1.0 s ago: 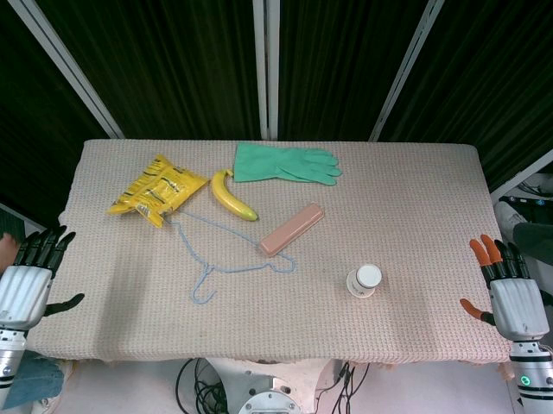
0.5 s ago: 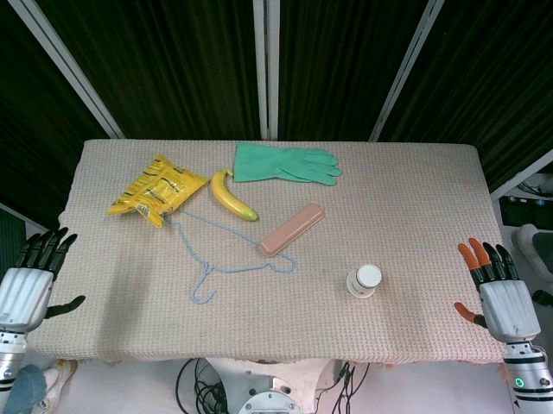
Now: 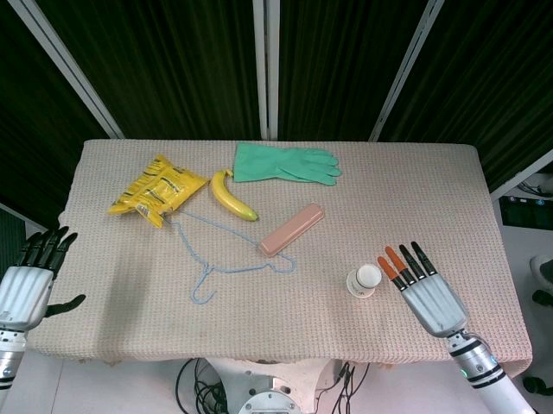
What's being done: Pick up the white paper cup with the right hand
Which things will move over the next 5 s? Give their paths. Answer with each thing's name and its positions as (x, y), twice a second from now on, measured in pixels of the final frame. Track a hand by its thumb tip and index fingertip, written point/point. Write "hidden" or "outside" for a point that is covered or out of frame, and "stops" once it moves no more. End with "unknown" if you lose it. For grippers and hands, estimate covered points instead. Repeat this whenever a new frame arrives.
white paper cup: (364, 280) (364, 280) (364, 280) (369, 275) (364, 270) (380, 266) (385, 272) (385, 272) (385, 273) (385, 273) (380, 272)
right robot hand: (393, 292)/(379, 258) (356, 296)/(324, 273) (361, 292)/(340, 280) (366, 288)/(350, 275) (365, 282)/(361, 259) (379, 278)/(385, 254) (388, 288)/(393, 230) (382, 287)/(372, 238) (379, 286)/(360, 238) (378, 285)/(358, 236) (367, 286)/(356, 235)

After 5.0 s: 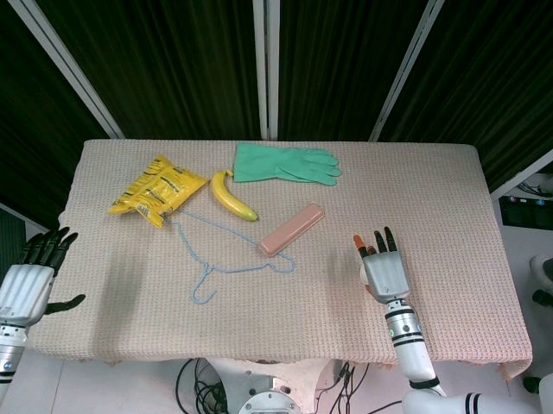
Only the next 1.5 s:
white paper cup: (380, 272) (357, 269) (370, 275) (372, 283)
right robot hand: (367, 286)/(356, 235) (348, 281)/(350, 232) (362, 289)/(368, 237) (366, 298)/(372, 244)

